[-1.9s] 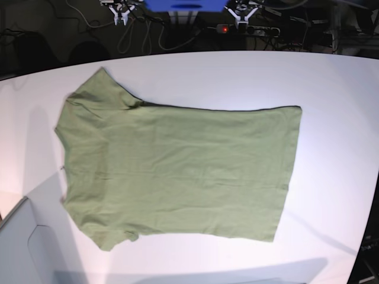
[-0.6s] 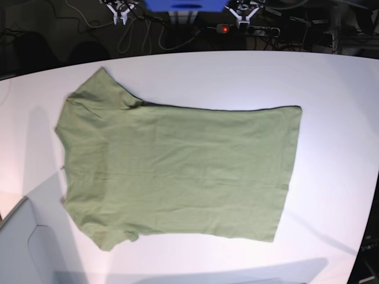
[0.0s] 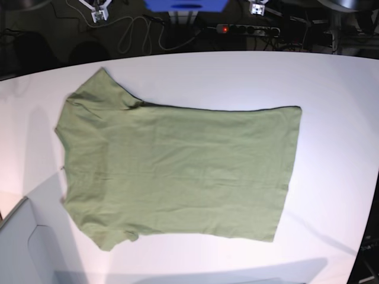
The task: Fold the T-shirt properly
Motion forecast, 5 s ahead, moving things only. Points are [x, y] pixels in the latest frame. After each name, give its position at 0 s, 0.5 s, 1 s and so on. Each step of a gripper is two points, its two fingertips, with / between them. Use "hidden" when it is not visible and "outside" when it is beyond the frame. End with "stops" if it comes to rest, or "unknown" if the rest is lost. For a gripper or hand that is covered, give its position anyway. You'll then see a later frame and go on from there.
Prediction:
green T-shirt: [174, 165] [174, 165] [174, 165] [174, 165] [174, 165] [175, 164] [175, 162] [176, 160] [175, 157] [175, 153] [174, 151]
robot's left gripper: [257, 2]/[257, 2] [263, 26]/[263, 26] [287, 70]/[266, 66] [315, 101]/[298, 105] [314, 104]/[298, 110] [305, 107]/[305, 107] [305, 101]/[304, 101] [304, 94]/[303, 94] [304, 93]/[303, 93] [302, 88]/[301, 88] [302, 76]/[301, 76]
robot's right gripper: [105, 6]/[104, 6] [85, 34]/[84, 34] [101, 41]/[81, 49] [101, 44]/[81, 52] [101, 48]/[81, 56] [101, 49]/[81, 57] [104, 71]/[84, 77] [105, 76]/[86, 81] [98, 80]/[87, 83] [89, 75]/[88, 76] [76, 78]/[74, 78]

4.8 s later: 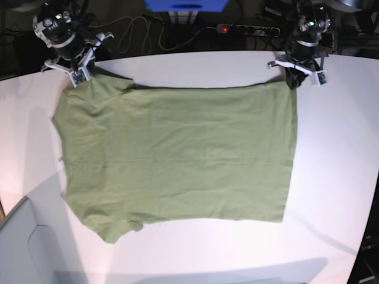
robot's left gripper: [303, 84]/[302, 84] [301, 68]/[300, 68] [303, 84]/[302, 85] [306, 108]/[305, 108] [306, 114]/[305, 114] [307, 121]/[306, 121] [307, 123]/[306, 123] [308, 127]/[306, 127] [314, 117]/[296, 124] [311, 110]/[294, 116] [306, 104]/[294, 109]
robot's right gripper: [86, 78]/[85, 78] [70, 75]/[69, 75] [68, 94]/[67, 94] [73, 124]/[72, 125] [82, 142]/[80, 142] [83, 149]/[82, 150] [83, 149]/[82, 150] [90, 146]/[75, 152] [90, 138]/[70, 145] [82, 134]/[62, 141] [63, 126]/[44, 130]

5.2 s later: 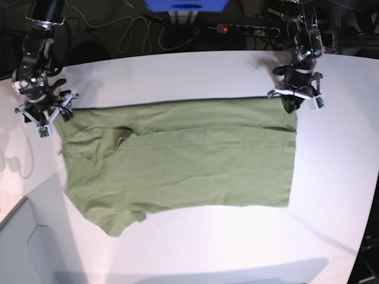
green T-shirt: [175, 157] [173, 153] [172, 142] [171, 132] [170, 122] [169, 118] stops
robot's left gripper: [300, 105]/[297, 106] [299, 102]/[298, 102] [297, 84]/[296, 84] [295, 67]/[294, 68] [295, 65]/[294, 65] [306, 66]/[288, 71] [331, 109]/[313, 116] [319, 156]/[303, 163] [303, 163]/[287, 169] [297, 164]/[294, 165] [295, 162]/[295, 162]
robot's right gripper: [62, 123]/[43, 125] [53, 120]/[51, 120] [52, 107]/[50, 107] [48, 88]/[46, 88] [51, 82]/[49, 82] [59, 78]/[37, 84] [50, 103]/[27, 109] [48, 112]/[25, 117] [54, 111]/[31, 117] [52, 128]/[28, 134] [88, 190]/[67, 194]

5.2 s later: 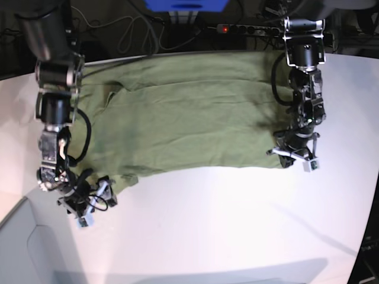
green T-shirt: [169, 118] [169, 118] [169, 118] [171, 119] [171, 118] [170, 110] [169, 105] stops
robot's left gripper: [295, 161]/[294, 162] [295, 160]/[294, 161] [295, 160]/[294, 161] [294, 159]/[294, 159] [294, 157]/[294, 157] [293, 147]/[292, 147] [295, 136]/[294, 136] [294, 127]/[294, 127] [294, 127]/[293, 127] [300, 128]/[287, 130] [309, 136]/[295, 140]
robot's right gripper: [108, 205]/[89, 210] [102, 201]/[84, 204] [98, 194]/[90, 195] [92, 204]/[91, 204] [90, 185]/[89, 185] [78, 174]/[77, 174] [74, 160]/[74, 160] [72, 151]/[71, 151] [80, 144]/[63, 148] [80, 155]/[60, 160] [81, 154]/[61, 160]

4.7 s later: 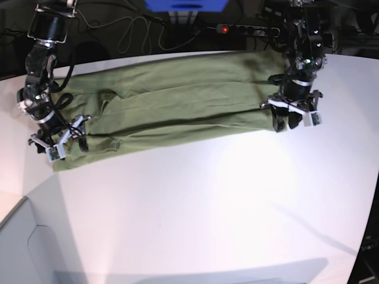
green T-shirt: [169, 103] [169, 103] [169, 103] [169, 103] [169, 102] [168, 102] [167, 101] [166, 99] [166, 96] stops
robot's left gripper: [300, 127]/[288, 130] [307, 134]/[292, 138] [295, 133]/[291, 134] [294, 133]/[293, 133] [292, 120]/[291, 120] [291, 114]/[290, 115] [291, 110]/[290, 110] [291, 105]/[290, 105] [295, 103]/[294, 103] [294, 96]/[293, 97] [299, 106]/[285, 109]
robot's right gripper: [80, 154]/[61, 160] [81, 154]/[61, 160] [81, 154]/[61, 160] [81, 154]/[61, 160] [80, 161]/[60, 166] [76, 158]/[67, 160] [62, 151]/[61, 151] [63, 138]/[63, 138] [56, 134]/[56, 135] [66, 129]/[48, 134] [65, 143]/[43, 149]

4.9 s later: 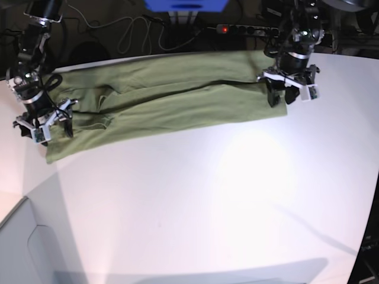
green T-shirt: [166, 95] [166, 95] [166, 95] [167, 97] [168, 100] [169, 101] [169, 101] [166, 101] [150, 104] stops
robot's left gripper: [298, 102]/[284, 105] [284, 101]/[270, 104] [283, 91]/[270, 93] [285, 106]/[272, 109] [304, 110]/[290, 114] [306, 97]/[294, 101] [299, 93]/[287, 97] [288, 98]/[286, 99] [254, 119]/[251, 119] [240, 117]/[237, 117] [241, 115]/[238, 115]
robot's right gripper: [65, 139]/[43, 145] [70, 152]/[49, 156] [66, 131]/[45, 136] [63, 115]/[42, 122] [62, 115]/[40, 121] [64, 115]/[43, 121] [63, 122]/[41, 127] [63, 120]/[41, 126] [63, 121]/[41, 126] [82, 145]/[64, 152] [89, 152]/[88, 152]

